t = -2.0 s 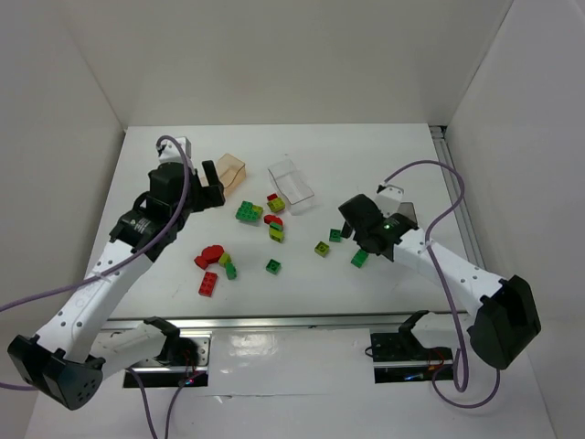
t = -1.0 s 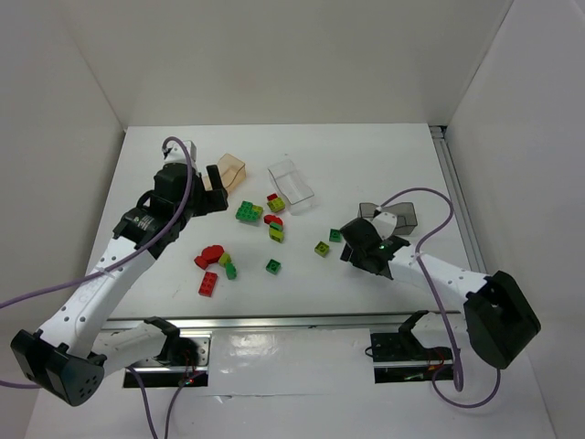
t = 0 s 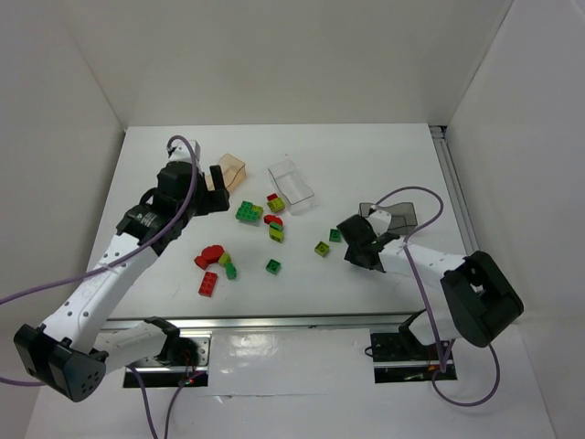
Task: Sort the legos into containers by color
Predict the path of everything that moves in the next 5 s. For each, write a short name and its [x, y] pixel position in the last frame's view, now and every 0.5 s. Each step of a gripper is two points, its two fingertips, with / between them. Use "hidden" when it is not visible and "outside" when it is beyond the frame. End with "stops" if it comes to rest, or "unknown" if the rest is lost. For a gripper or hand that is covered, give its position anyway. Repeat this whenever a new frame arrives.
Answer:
small green square brick: [335, 235] [335, 235] [335, 235] [335, 235] [335, 235] hidden hidden hidden hidden hidden [380, 217]
robot's left gripper: [193, 197]/[225, 193] [194, 195]/[226, 191] [201, 194]/[232, 190] [202, 196]/[233, 192] [202, 197]/[233, 192] [200, 200]/[232, 196] [204, 210]/[234, 206] [226, 225]/[256, 226] [248, 243]/[276, 248] [254, 257]/[281, 265] [204, 225]/[234, 220]
robot's right gripper: [354, 255]/[365, 258] [363, 217]/[375, 222] [384, 206]/[395, 211] [374, 203]/[397, 213] [338, 212]/[364, 216] [325, 240]/[349, 241] [329, 232]/[340, 233] [375, 199]/[386, 204] [381, 209]/[392, 214] [373, 211]/[397, 220] [294, 246]/[321, 235]

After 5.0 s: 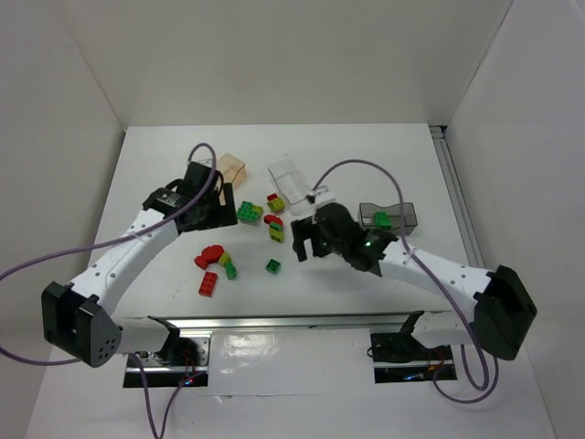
small green square brick: [273, 266] hidden hidden hidden [367, 219] stops
small green lego piece: [230, 271] [230, 271] [230, 271] [230, 271] [230, 271] [230, 271] hidden hidden hidden hidden [370, 221]
robot's left gripper: [204, 225]/[234, 220] [184, 226]/[213, 216] [188, 228]/[217, 218] [193, 232]/[222, 224] [198, 233]/[227, 225] [165, 222]/[193, 208] [157, 223]/[184, 207] [159, 224]/[186, 209] [166, 229]/[195, 215] [184, 238]/[213, 228] [182, 239]/[211, 229]
robot's right gripper: [294, 246]/[321, 236] [270, 279]/[289, 261] [276, 258]/[285, 252] [369, 204]/[381, 208] [368, 207]/[393, 216] [269, 245]/[297, 234] [221, 275]/[242, 259] [233, 265]/[241, 261] [320, 218]/[329, 219] [379, 204]/[388, 208] [347, 197]/[371, 203]

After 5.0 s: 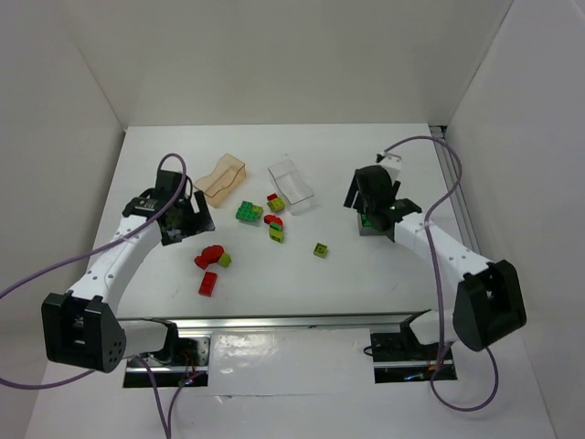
red rectangular brick: [208, 284] [208, 284] [213, 283] [216, 257] [216, 183] [227, 177] stops
robot's left gripper: [182, 239]/[210, 229] [194, 274]/[221, 263] [205, 287]/[218, 280] [213, 265]/[220, 262] [210, 180]/[216, 177] [205, 178]/[227, 169] [199, 233]/[222, 224] [192, 275]/[213, 260] [193, 276]/[209, 260] [199, 264]/[202, 261] [198, 229]/[202, 227]
robot's right gripper: [352, 197]/[375, 204] [317, 216]/[344, 218] [320, 216]/[347, 219] [322, 215]/[348, 218] [332, 209]/[359, 213] [335, 208]/[362, 212] [333, 214]/[359, 217] stops

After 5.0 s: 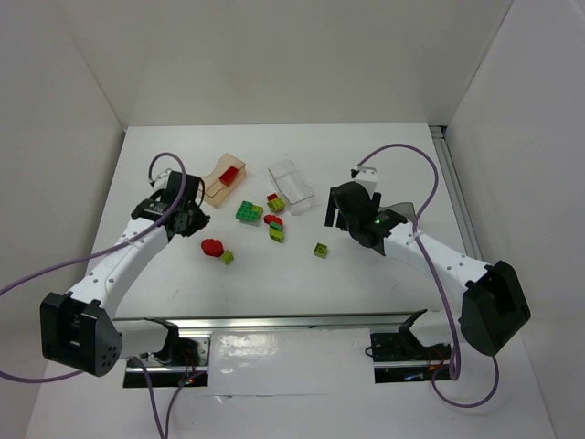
small red brick: hidden hidden hidden [218, 174] hidden hidden hidden hidden [208, 191] hidden [208, 191]
red oval brick: [212, 248] [212, 248] [212, 248] [212, 248] [212, 248] [213, 248] [214, 238] [211, 202] [209, 182] hidden [218, 184]
robot's left gripper: [199, 225]/[202, 223] [208, 192]/[212, 190] [220, 184]/[224, 183] [215, 174]/[218, 173] [198, 198]/[220, 189] [196, 256]/[221, 240] [210, 251]/[221, 242] [202, 189]/[214, 179] [202, 188]/[222, 176] [205, 251]/[233, 243] [219, 259]/[233, 254]

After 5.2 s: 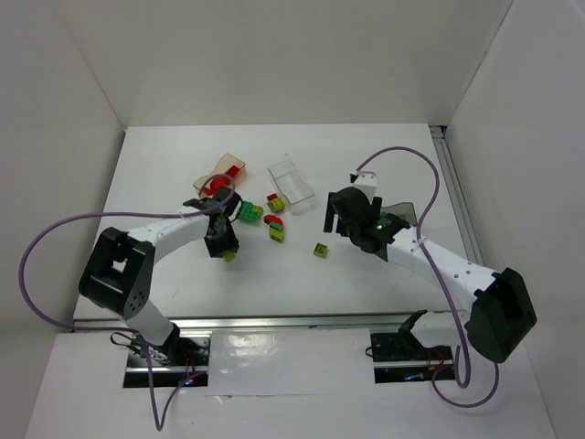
lime square brick: [229, 254] [257, 201] [285, 176] [294, 188] [290, 188] [286, 187] [286, 187] [284, 187] hidden hidden [283, 186]
lime square brick: [321, 250] [321, 250] [321, 250] [321, 250] [320, 250] [317, 245] [308, 220] [294, 190] hidden hidden [290, 193]
red, green and lime brick stack: [275, 228] [275, 228] [275, 228] [275, 228] [275, 228] [275, 228] [275, 228] [275, 228] [275, 228] [275, 228] [300, 249]
robot's left gripper: [222, 255]/[232, 252] [253, 187]/[263, 183] [275, 171]/[291, 166] [260, 174]/[283, 168] [240, 188]/[265, 181] [239, 188]/[264, 182] [228, 193]/[253, 187] [209, 206]/[234, 199] [189, 212]/[214, 203] [193, 213]/[217, 204] [211, 219]/[235, 212]
robot's right gripper: [331, 220]/[360, 223] [337, 215]/[367, 219] [340, 215]/[369, 218] [322, 229]/[351, 229] [311, 241]/[336, 241] [313, 247]/[325, 247] [301, 206]/[313, 206] [286, 182]/[311, 181] [274, 229]/[299, 224] [271, 236]/[284, 233] [291, 245]/[305, 241]

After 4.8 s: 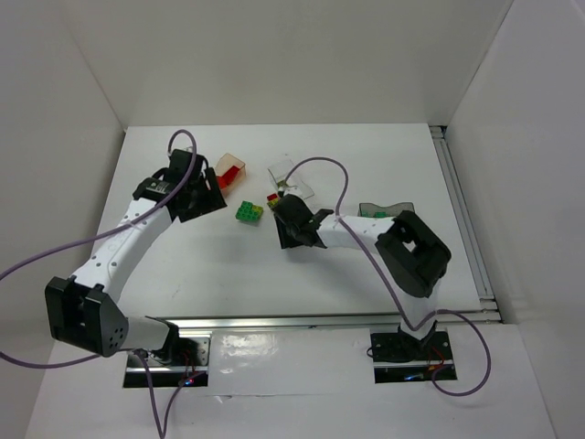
red, green and lime brick stack: hidden [300, 249] [301, 248] [298, 247] hidden [286, 240] [286, 239] [286, 237] [288, 237] stops
robot's left gripper: [199, 214]/[223, 205] [224, 224]/[248, 219] [230, 227]/[254, 223] [237, 232]/[261, 229] [226, 230]/[250, 226] [249, 246]/[275, 245] [263, 256]/[282, 257] [272, 249]/[280, 249] [274, 247]/[274, 247] [251, 232]/[252, 232] [245, 239]/[268, 236]
robot's right gripper: [283, 241]/[294, 238] [287, 253]/[311, 243] [292, 255]/[322, 252] [290, 256]/[315, 259] [266, 268]/[286, 260] [294, 243]/[319, 242] [341, 220]/[366, 230] [321, 244]/[347, 249] [299, 228]/[322, 236] [281, 237]/[305, 234] [286, 240]/[310, 236]

